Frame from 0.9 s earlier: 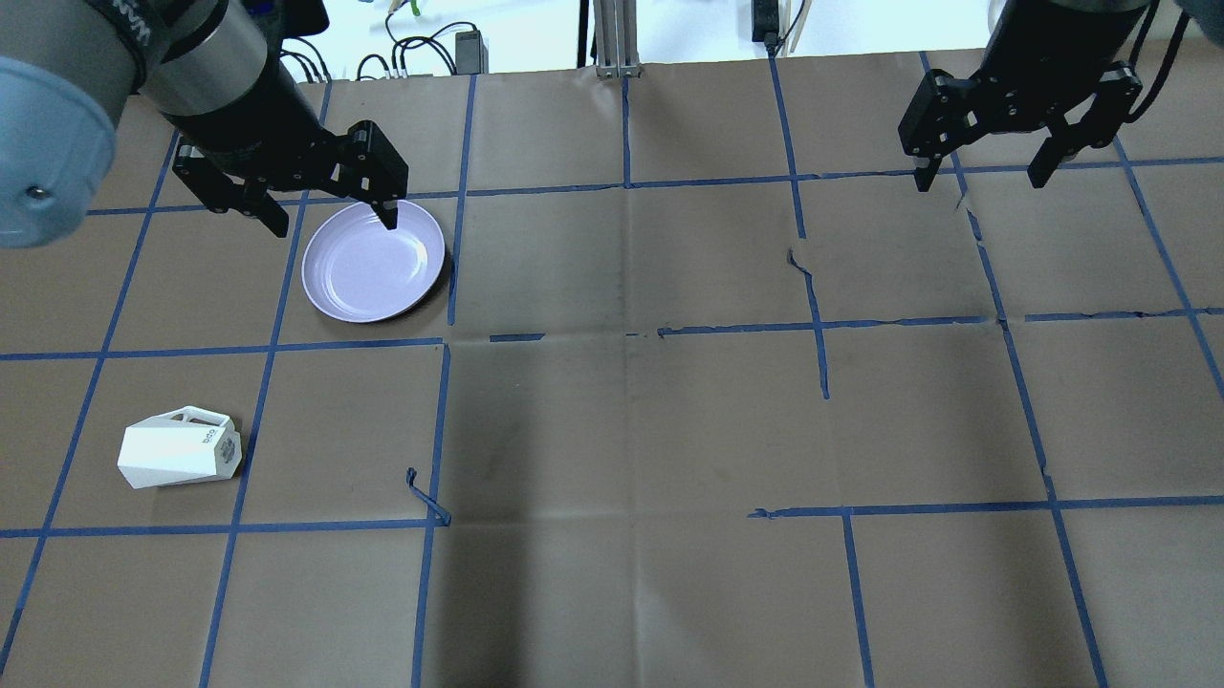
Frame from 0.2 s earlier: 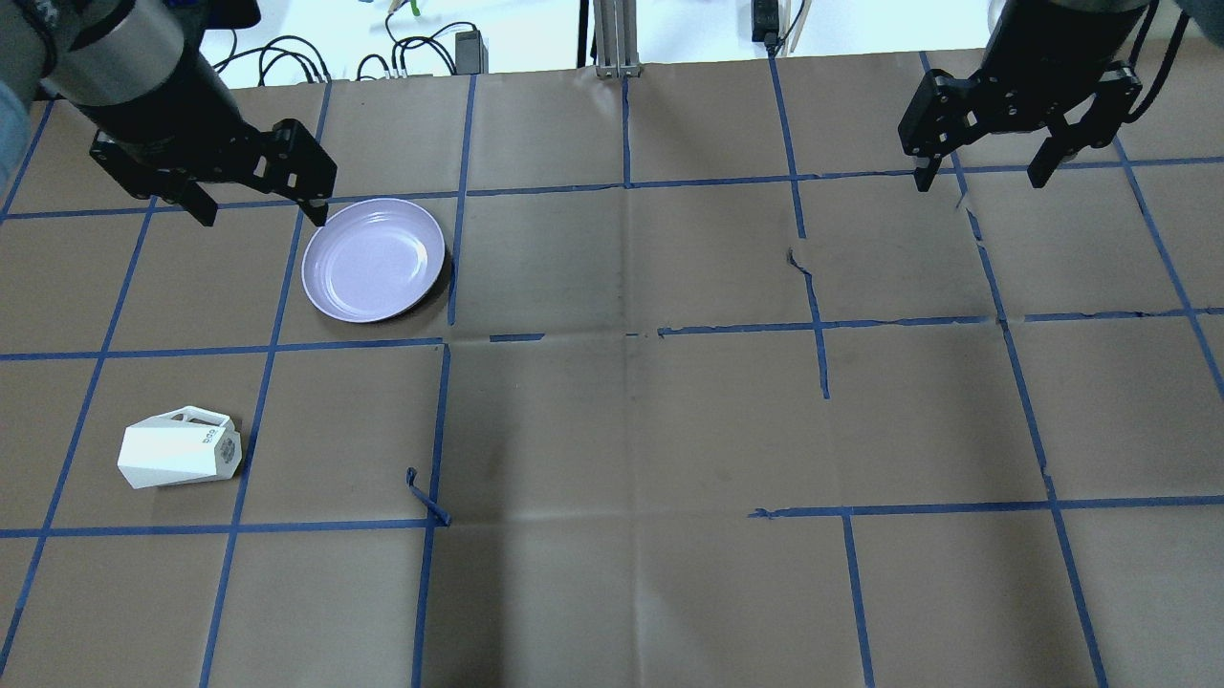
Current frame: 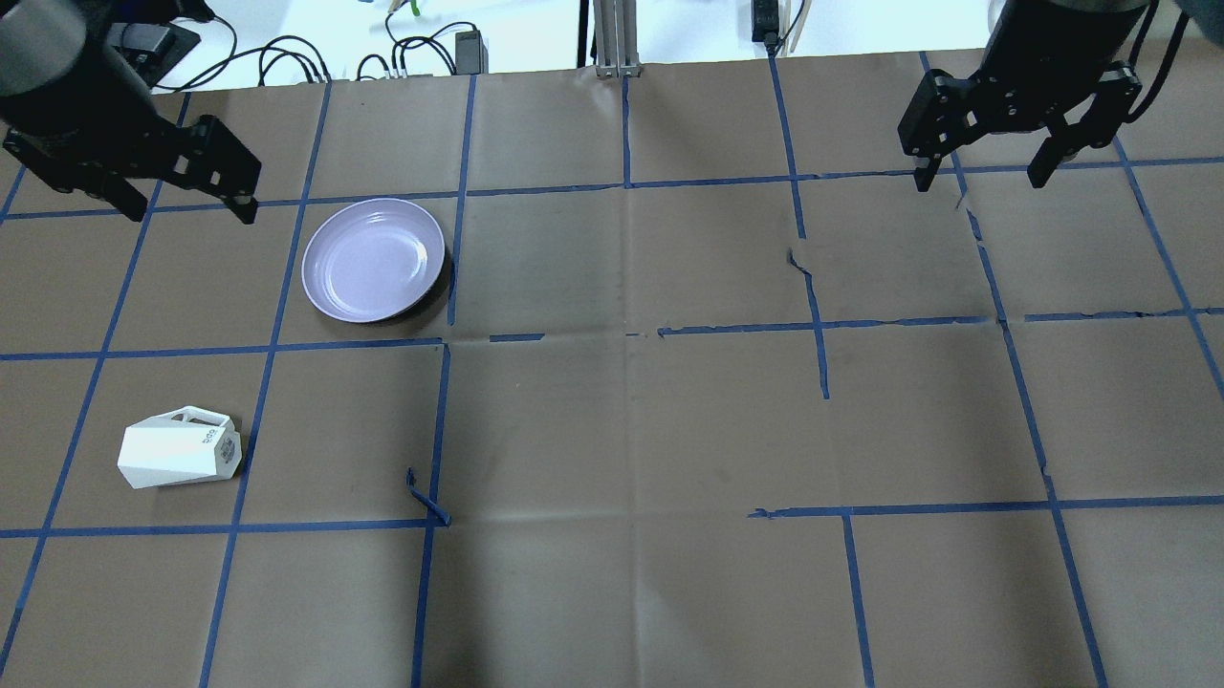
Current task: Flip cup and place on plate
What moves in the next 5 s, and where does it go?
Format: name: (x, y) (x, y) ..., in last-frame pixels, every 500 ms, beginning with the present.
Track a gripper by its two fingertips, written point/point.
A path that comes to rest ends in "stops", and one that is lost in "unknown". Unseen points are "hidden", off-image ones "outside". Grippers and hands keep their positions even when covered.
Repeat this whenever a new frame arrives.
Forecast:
white faceted cup: (180, 449) (180, 449) (180, 449) (180, 449) (180, 449) (180, 449) (180, 449) (181, 447) (168, 435) (142, 397) (144, 329)
robot's left gripper: (146, 213)/(249, 216) outside/(36, 255) outside outside (17, 404)/(26, 409) (99, 428)/(89, 429) (144, 446)/(122, 442) (149, 445)/(135, 442) (134, 434)/(134, 434) (96, 398)/(96, 397) (111, 320)/(111, 320)

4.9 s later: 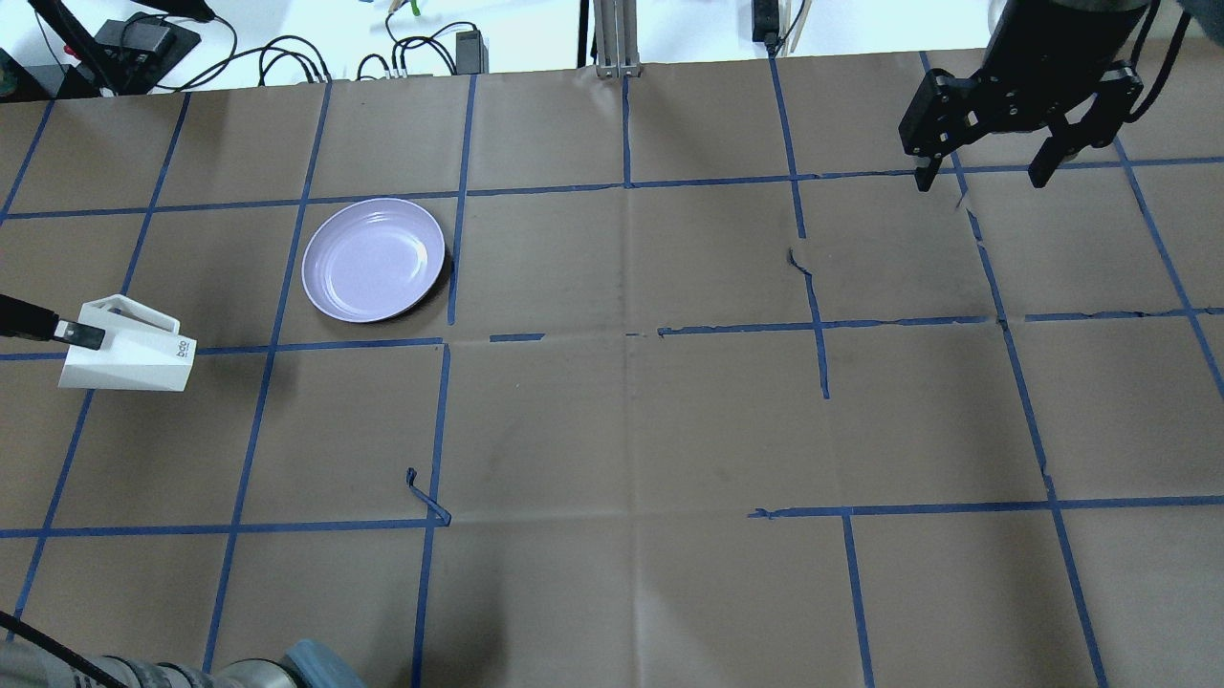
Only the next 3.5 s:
white faceted cup: (126, 350) (190, 275) (265, 245) (319, 249) (358, 258) (375, 263) stops
robot's left gripper: (96, 345)/(97, 344) (179, 270)/(180, 270) (280, 234)/(282, 235) (343, 237)/(345, 238) (376, 250)/(379, 251) (367, 245)/(397, 258) (339, 215)/(403, 235) (321, 190)/(406, 196)

